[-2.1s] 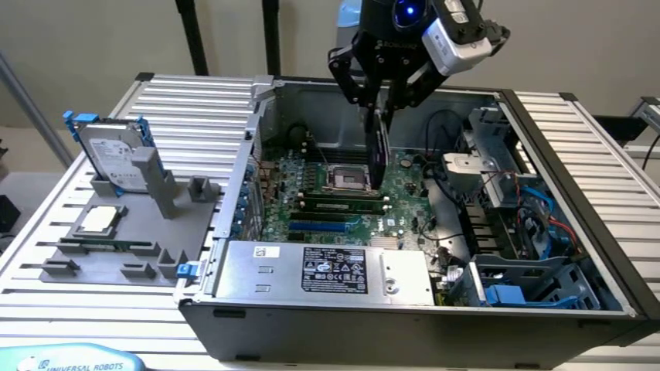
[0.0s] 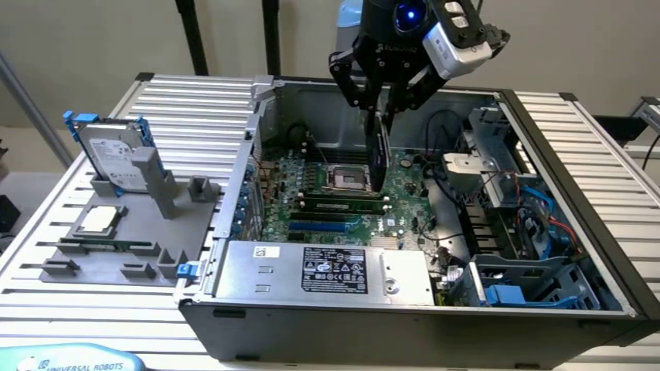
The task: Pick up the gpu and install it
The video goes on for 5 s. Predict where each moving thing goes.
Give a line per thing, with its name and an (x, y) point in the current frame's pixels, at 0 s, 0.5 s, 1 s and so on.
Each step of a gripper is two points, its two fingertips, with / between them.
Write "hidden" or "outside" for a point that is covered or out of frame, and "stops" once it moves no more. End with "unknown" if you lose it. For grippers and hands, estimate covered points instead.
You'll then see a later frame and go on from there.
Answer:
gripper: (383, 132)/(370, 132) (383, 134)/(370, 134) (382, 135)/(369, 136) (381, 137)/(369, 139) (380, 139)/(369, 142) (379, 141)/(368, 144) (378, 143)/(368, 147) (377, 146)/(368, 150) (376, 148)/(367, 154) (375, 150)/(367, 156) (374, 152)/(367, 159)

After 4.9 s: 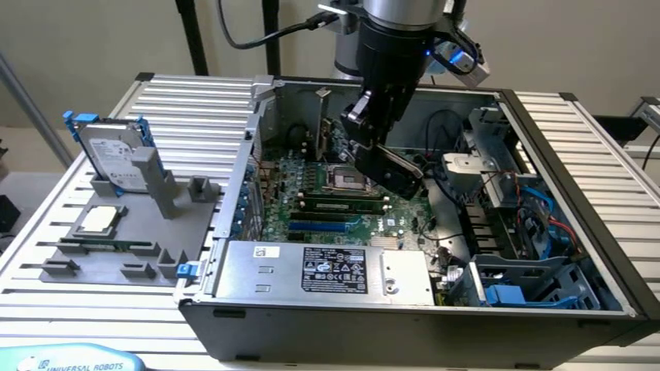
black graphics card: (371, 158) (370, 159) (369, 160) (368, 162) (367, 163) (367, 165) (366, 166) (363, 169) (360, 172) (357, 176) (354, 179)
gripper: (374, 152)/(367, 158) (373, 154)/(367, 161) (372, 157)/(367, 164) (371, 159)/(367, 167) (370, 160)/(367, 168) (369, 160)/(367, 168) (369, 161)/(368, 169) (367, 163)/(366, 172) (364, 167)/(363, 176) (360, 172)/(359, 180) (357, 175)/(357, 184)

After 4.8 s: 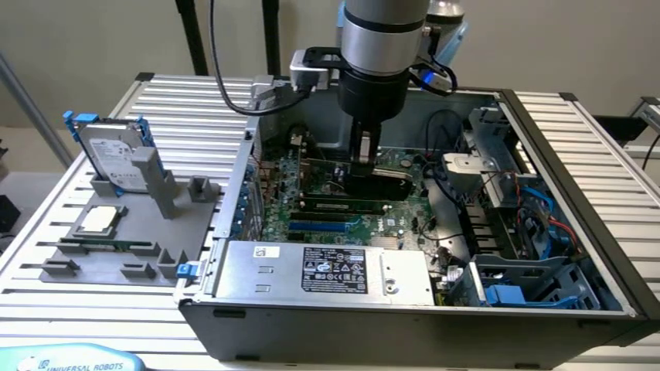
black graphics card: (355, 178) (351, 181) (344, 184) (339, 188) (333, 192) (324, 195) (319, 197) (316, 199) (316, 202) stops
gripper: (358, 174)/(358, 182) (354, 176)/(354, 185) (348, 180)/(347, 189) (344, 184)/(344, 193) (339, 188)/(338, 197) (329, 191)/(328, 200) (323, 192)/(322, 201) (322, 194)/(322, 203) (322, 198)/(321, 207) stops

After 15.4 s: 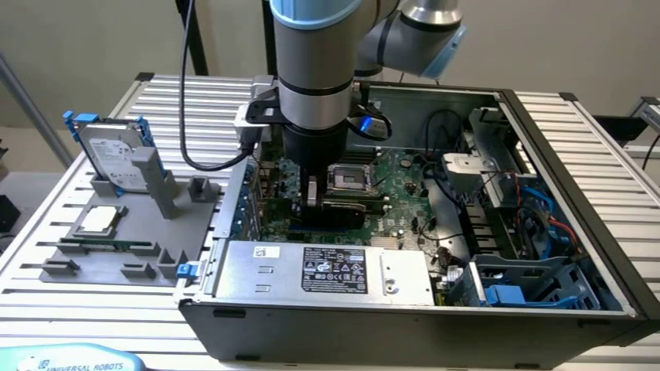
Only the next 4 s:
gripper: (315, 207)/(314, 216) (315, 208)/(314, 217) (315, 208)/(314, 217) (315, 209)/(314, 218) (314, 210)/(314, 219) (314, 210)/(314, 219) (314, 207)/(314, 220) (315, 201)/(314, 214) (318, 191)/(317, 204)

